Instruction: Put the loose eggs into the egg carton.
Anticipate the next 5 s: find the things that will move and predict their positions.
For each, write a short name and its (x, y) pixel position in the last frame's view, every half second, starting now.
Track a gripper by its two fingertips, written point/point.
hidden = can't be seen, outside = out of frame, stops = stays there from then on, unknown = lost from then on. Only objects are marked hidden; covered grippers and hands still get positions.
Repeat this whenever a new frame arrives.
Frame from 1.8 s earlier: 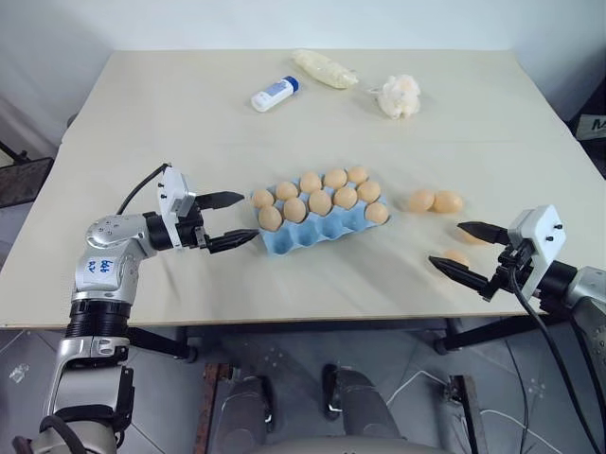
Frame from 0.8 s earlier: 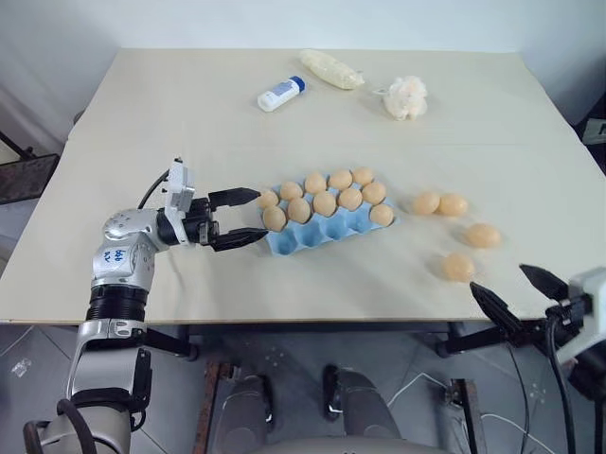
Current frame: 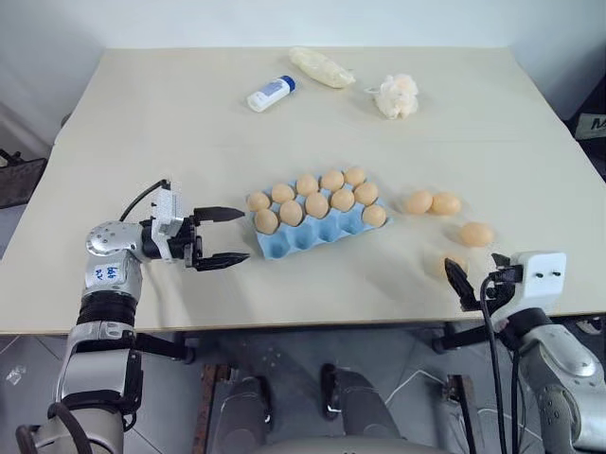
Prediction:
brown egg: (453, 267) (447, 265) (444, 264) (429, 222) (380, 209) (348, 212) (355, 237) (361, 245) (358, 248) (361, 245) (362, 215)
right gripper: (446, 258)/(492, 253) (422, 257)/(465, 252) (422, 259)/(456, 253) (406, 221)/(442, 214) (358, 211)/(392, 201) (322, 213)/(352, 197) (320, 217)/(348, 193) (348, 232)/(380, 208) (347, 252)/(379, 233) (348, 251)/(377, 237) (348, 222)/(375, 209)

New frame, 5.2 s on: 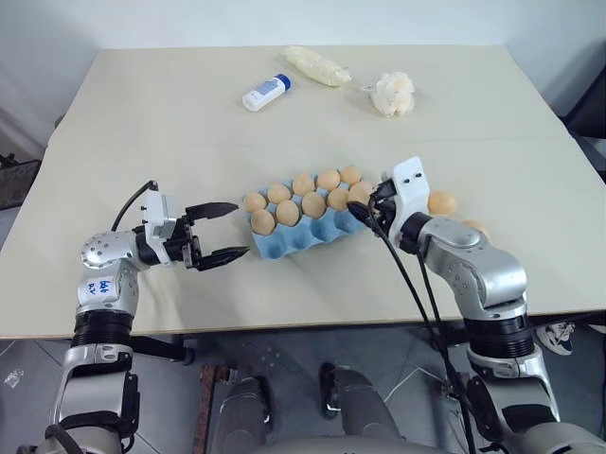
brown egg: (361, 196) (350, 219) (351, 220) (349, 219) (347, 219) (348, 219) (345, 218) (348, 219) hidden hidden (352, 219)
brown egg: (472, 233) (472, 233) (475, 235) (472, 233) (471, 231) (474, 233) (470, 206) (371, 189) (331, 205) (328, 219) (325, 228)
right gripper: (347, 203)/(373, 191) (328, 214)/(359, 193) (430, 228)/(469, 207) (475, 245)/(517, 224) (474, 230)/(515, 216) (454, 225)/(491, 218) (451, 207)/(486, 202) (354, 194)/(386, 185) (329, 203)/(360, 187) (348, 206)/(379, 182) (390, 211)/(424, 182)

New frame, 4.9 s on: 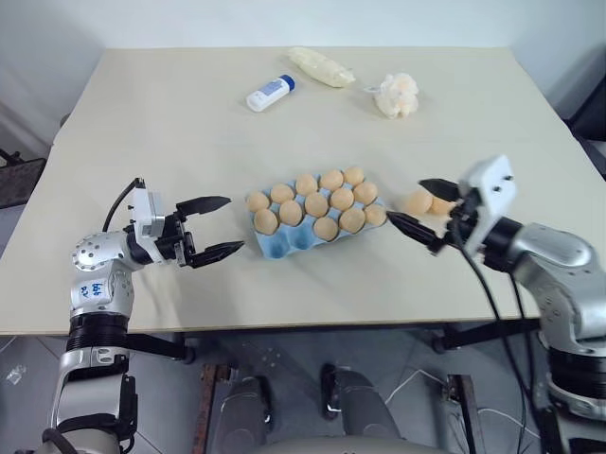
brown egg: (444, 203) (443, 203) (441, 202) (440, 202) (439, 200) (441, 190) (405, 186) (311, 216) (295, 229) (300, 237) (298, 237)
left gripper: (231, 200)/(244, 242) (232, 199)/(245, 241) (233, 198)/(246, 241) (232, 198)/(246, 240) (232, 197)/(247, 239) (232, 197)/(247, 238) (228, 199)/(243, 240) (217, 203)/(232, 245) (213, 205)/(228, 246) (210, 205)/(226, 247) (207, 208)/(222, 249)
right gripper: (385, 213)/(419, 183) (409, 202)/(444, 179) (433, 192)/(470, 175) (434, 191)/(470, 179) (423, 196)/(457, 187) (423, 191)/(456, 183) (389, 192)/(421, 182) (298, 226)/(326, 210) (309, 228)/(337, 204) (346, 222)/(374, 190) (390, 211)/(423, 191)

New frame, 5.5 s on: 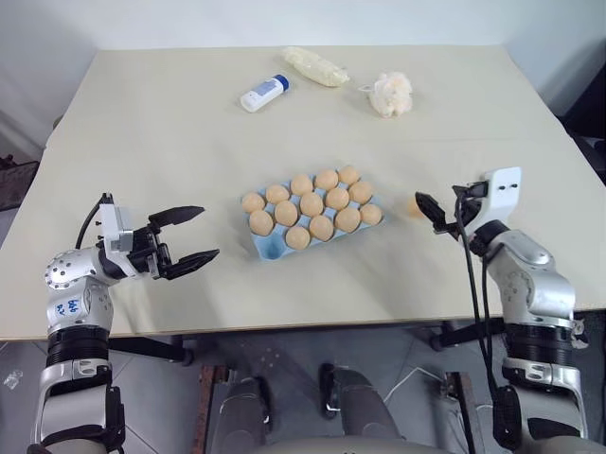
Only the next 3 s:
brown egg: (422, 205) (379, 208) (327, 211) (267, 227) (267, 234) (267, 241) (267, 244)
left gripper: (205, 209)/(220, 251) (203, 211)/(218, 252) (202, 213)/(217, 255) (200, 216)/(216, 257) (195, 210)/(215, 249) (191, 205)/(214, 240) (187, 197)/(213, 227)
right gripper: (416, 193)/(453, 186) (369, 206)/(402, 196) (318, 219)/(348, 204) (251, 240)/(281, 219) (290, 241)/(314, 212) (330, 241)/(347, 204) (366, 244)/(381, 204)

